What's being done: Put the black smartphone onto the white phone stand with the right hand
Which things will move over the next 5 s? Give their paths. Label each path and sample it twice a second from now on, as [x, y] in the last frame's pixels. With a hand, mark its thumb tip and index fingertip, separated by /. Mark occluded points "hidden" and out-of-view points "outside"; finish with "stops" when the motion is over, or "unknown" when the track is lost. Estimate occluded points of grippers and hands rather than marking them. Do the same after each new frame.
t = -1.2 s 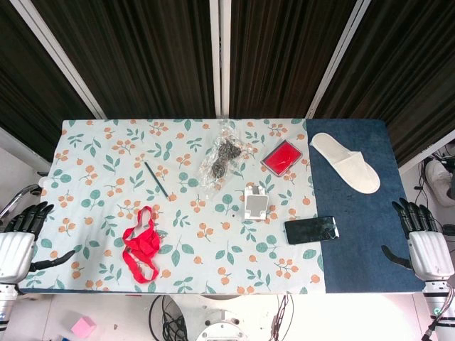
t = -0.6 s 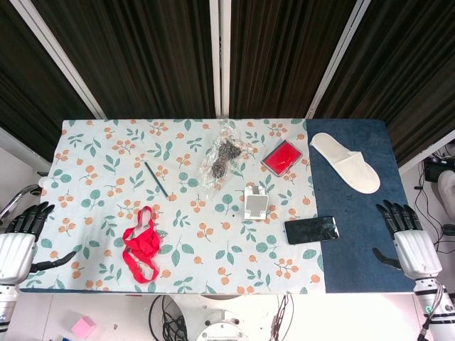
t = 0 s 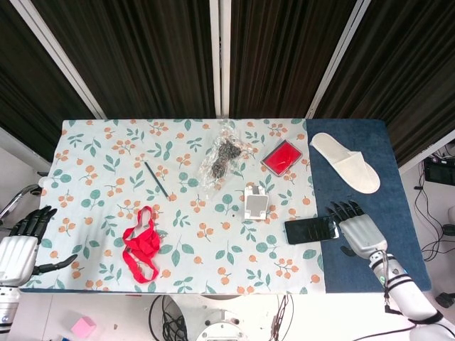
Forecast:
black smartphone: [311, 230] [311, 230] [311, 230] [311, 230] [311, 229] [311, 224] [307, 207] [297, 186] [286, 185] [271, 192] [264, 196]
left robot hand: [77, 255]/[57, 210] [76, 256]/[56, 211] [78, 256]/[58, 210] [79, 256]/[60, 211] [79, 257]/[60, 212] [78, 257]/[59, 213] [77, 258]/[57, 212] [76, 257]/[57, 211] [74, 256]/[55, 211] [69, 257]/[49, 213] [67, 258]/[47, 214]
right robot hand: [341, 247]/[326, 207] [324, 243]/[307, 208] [323, 243]/[309, 215] [323, 241]/[309, 215] [323, 240]/[309, 214] [323, 236]/[310, 210] [321, 217]/[307, 192] [314, 190]/[290, 170] [302, 183]/[266, 169] [286, 188]/[247, 177] [278, 192]/[238, 182]

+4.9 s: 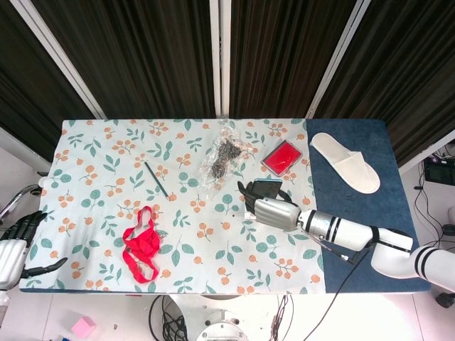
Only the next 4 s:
right robot hand: [279, 191]/[239, 182] [277, 193]/[236, 183] [274, 195]/[232, 185] [274, 195]/[233, 184] [274, 195]/[233, 184] [273, 195]/[232, 185] [274, 195]/[231, 186] [280, 194]/[242, 176] [336, 218]/[320, 180]

